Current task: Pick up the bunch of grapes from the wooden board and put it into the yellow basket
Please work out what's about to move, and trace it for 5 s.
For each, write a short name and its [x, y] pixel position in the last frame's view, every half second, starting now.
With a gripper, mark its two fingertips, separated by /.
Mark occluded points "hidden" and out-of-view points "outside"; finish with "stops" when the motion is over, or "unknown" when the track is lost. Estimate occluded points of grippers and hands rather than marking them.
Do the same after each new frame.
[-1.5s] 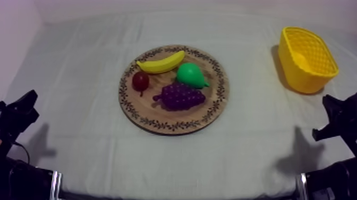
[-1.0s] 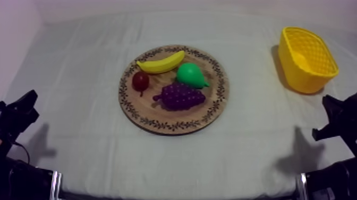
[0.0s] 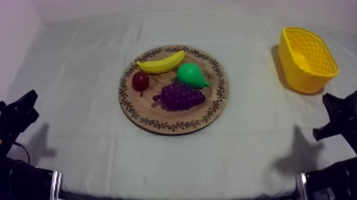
green pear: [191, 75] [191, 75] [191, 75] [191, 75] [191, 75] [191, 75] [191, 75] [191, 75] [192, 75] [192, 74] [198, 71]
robot's right gripper: [328, 100]/[328, 100] [339, 64]/[340, 64] [334, 16]/[334, 16] outside outside [213, 14]/[213, 14] [191, 52]/[191, 51] [181, 71]/[186, 46] [181, 89]/[188, 52] [183, 103]/[187, 69] [181, 108]/[185, 76]

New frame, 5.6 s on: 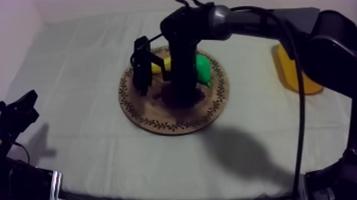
purple bunch of grapes: [181, 95] [189, 68] [219, 24] [271, 2] [311, 6] [326, 20] [318, 36] [310, 52] [304, 62] stops
robot's right gripper: [182, 103]/[185, 81] [190, 81]/[194, 59] [218, 40]/[226, 18] [266, 7]/outside [304, 3]/outside [320, 23]/[340, 25] [310, 41]/[328, 42] [299, 54]/[318, 55] [297, 47]/[322, 46] [316, 32]/[340, 31] [330, 36]/[354, 36]

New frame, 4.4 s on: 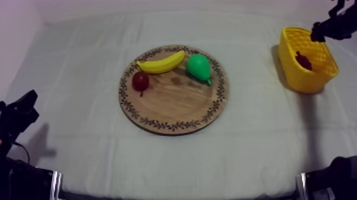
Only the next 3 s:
robot's right gripper: [312, 35]/[336, 34] [328, 31]/[352, 31] [328, 72]/[349, 69] [332, 93]/[335, 92] [332, 102]/[333, 102] stops

